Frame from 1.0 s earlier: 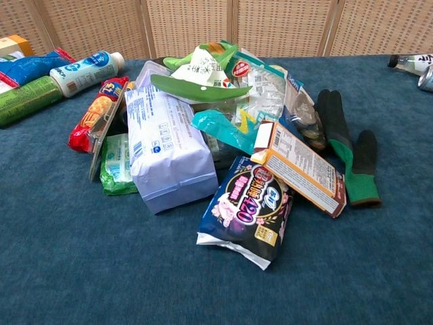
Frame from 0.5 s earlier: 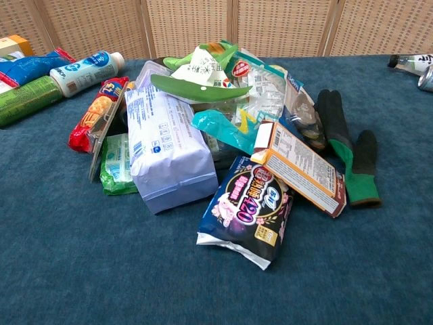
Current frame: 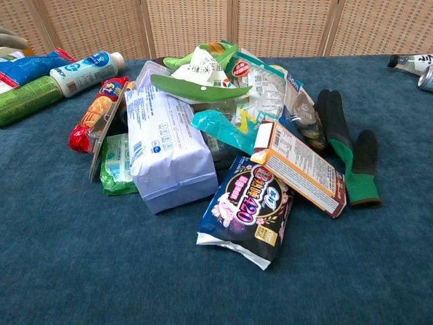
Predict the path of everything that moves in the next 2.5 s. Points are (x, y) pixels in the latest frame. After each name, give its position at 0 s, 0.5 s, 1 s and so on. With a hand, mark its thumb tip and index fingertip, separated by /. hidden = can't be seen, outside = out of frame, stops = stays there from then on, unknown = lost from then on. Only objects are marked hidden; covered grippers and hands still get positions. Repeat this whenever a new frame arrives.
red snack packet: (97, 114) (97, 114) (97, 114) (97, 113) (89, 95) (69, 51)
razor in yellow blister pack: (108, 129) (108, 129) (108, 129) (107, 131) (105, 136) (103, 143)
robot hand: (0, 91)/(28, 46) (39, 124)/(101, 79) (60, 130)/(117, 91) (70, 131)/(121, 96) (66, 110)/(112, 82) (47, 61)/(90, 37)

